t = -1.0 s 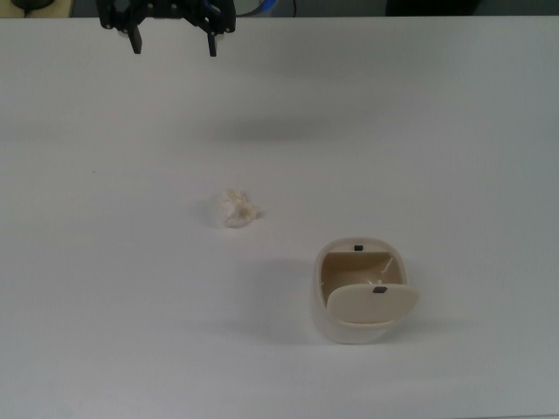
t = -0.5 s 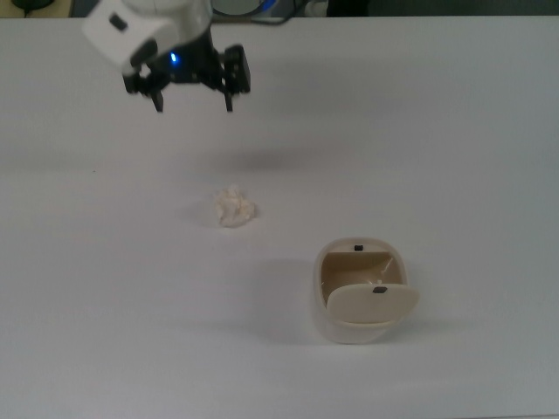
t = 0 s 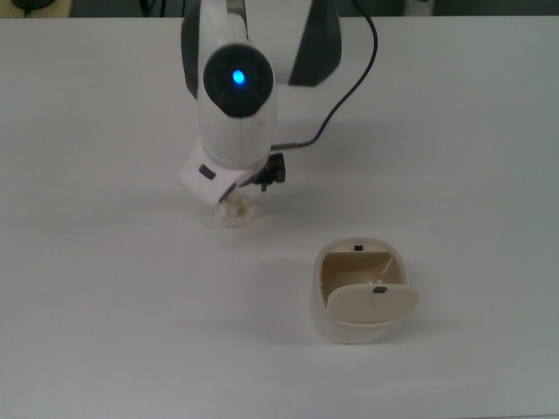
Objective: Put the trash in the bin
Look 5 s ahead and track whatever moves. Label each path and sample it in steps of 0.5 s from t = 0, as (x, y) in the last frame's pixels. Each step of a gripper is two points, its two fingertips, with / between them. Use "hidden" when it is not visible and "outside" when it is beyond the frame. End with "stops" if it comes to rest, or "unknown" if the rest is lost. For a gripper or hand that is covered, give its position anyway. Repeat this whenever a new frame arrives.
crumpled white paper ball: (235, 208) (238, 209) (241, 208) (262, 208) (332, 217) (356, 262) (364, 281) stops
gripper: (210, 189)/(262, 184) (221, 211)/(246, 208) (229, 213)/(230, 213) (235, 218)/(236, 218) (325, 222)/(326, 221) (387, 269)/(389, 268) (349, 280)/(384, 268) (240, 202)/(301, 192) (194, 90)/(261, 88) (150, 50)/(219, 56) (157, 19)/(227, 24)

